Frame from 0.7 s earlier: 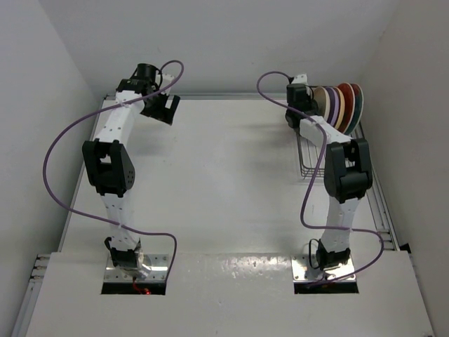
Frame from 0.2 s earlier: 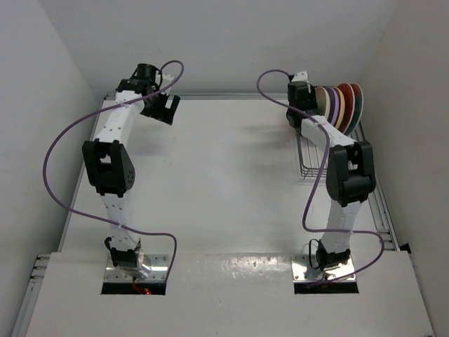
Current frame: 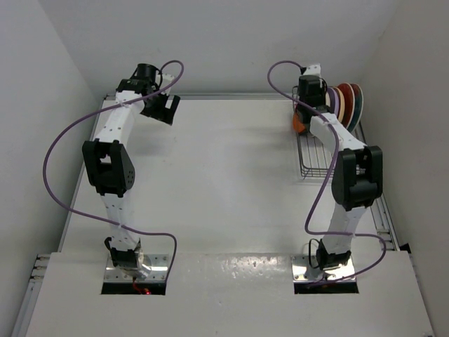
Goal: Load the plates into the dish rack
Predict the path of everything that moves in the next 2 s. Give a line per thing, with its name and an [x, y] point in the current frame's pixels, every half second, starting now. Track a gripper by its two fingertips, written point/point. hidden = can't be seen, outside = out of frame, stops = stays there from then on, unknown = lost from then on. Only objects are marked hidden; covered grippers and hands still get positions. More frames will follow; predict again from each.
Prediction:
robot's left gripper: [151, 116]/[172, 123] [151, 117]/[172, 125] [150, 119]/[171, 127] [166, 120]/[186, 129] [180, 129]/[199, 140]
robot's right gripper: [313, 103]/[321, 102] [308, 103]/[324, 103] [337, 134]/[360, 148] [327, 175]/[347, 193] [330, 184]/[348, 205]

